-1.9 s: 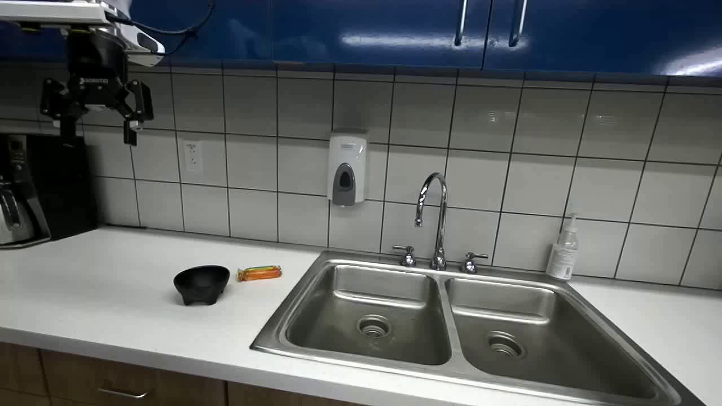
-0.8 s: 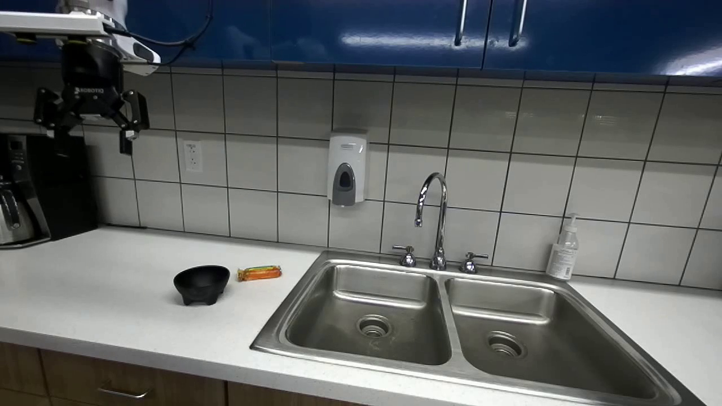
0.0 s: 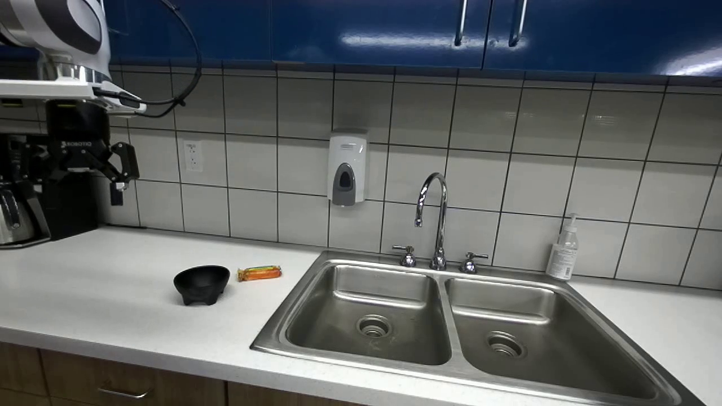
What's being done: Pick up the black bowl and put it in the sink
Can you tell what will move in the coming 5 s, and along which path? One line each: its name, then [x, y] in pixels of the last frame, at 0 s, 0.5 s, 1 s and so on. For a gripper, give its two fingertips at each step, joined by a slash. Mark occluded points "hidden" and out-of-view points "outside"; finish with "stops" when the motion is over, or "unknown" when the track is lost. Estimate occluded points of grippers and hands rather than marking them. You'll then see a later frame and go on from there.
black bowl: [202, 284] [202, 284] [202, 284] [202, 284] [202, 284] [202, 284] [202, 284] [206, 282] [208, 281] [215, 261] [238, 258]
gripper: [117, 206]/[55, 208] [127, 235]/[68, 239] [140, 254]/[85, 262] [158, 266]/[107, 276] [180, 272]/[134, 280] [193, 278]/[152, 285] [193, 283]/[165, 288] [185, 283]/[180, 284] [186, 280]/[182, 281] [193, 261]/[190, 262] [217, 257]/[214, 257]

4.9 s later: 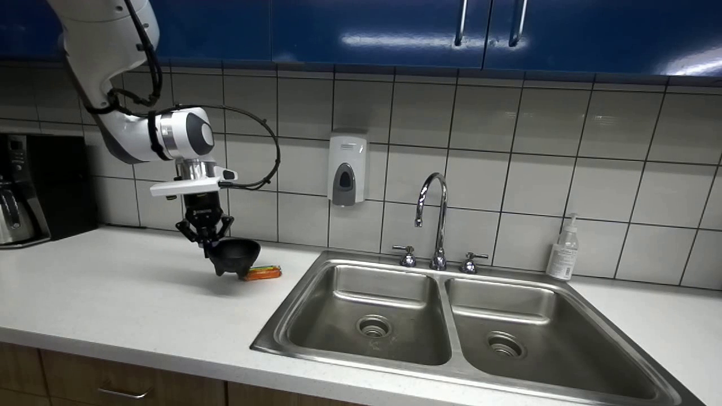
black bowl: [233, 257] [265, 263] [292, 273] [313, 280] [331, 293] [345, 303] [352, 315] [356, 329] [354, 338] stops
gripper: [213, 257]/[210, 257] [244, 262]/[241, 262] [270, 270]/[267, 270] [291, 275]/[288, 275] [312, 288]/[309, 287] [326, 298]/[323, 297] [334, 307]/[331, 306] [339, 321]/[337, 319] [340, 331]/[338, 329] [341, 334]/[340, 332] [345, 339]/[339, 334]

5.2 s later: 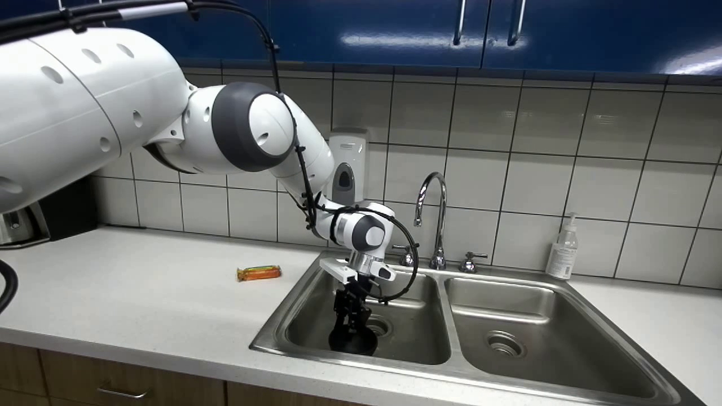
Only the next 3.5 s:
gripper: [347, 343]/[337, 334] [354, 339]/[336, 324] [359, 327]/[341, 312] [360, 307]/[342, 293] [346, 289]/[326, 275] [317, 272]/[294, 260] [283, 250]/[254, 241] [235, 236]/[200, 228]

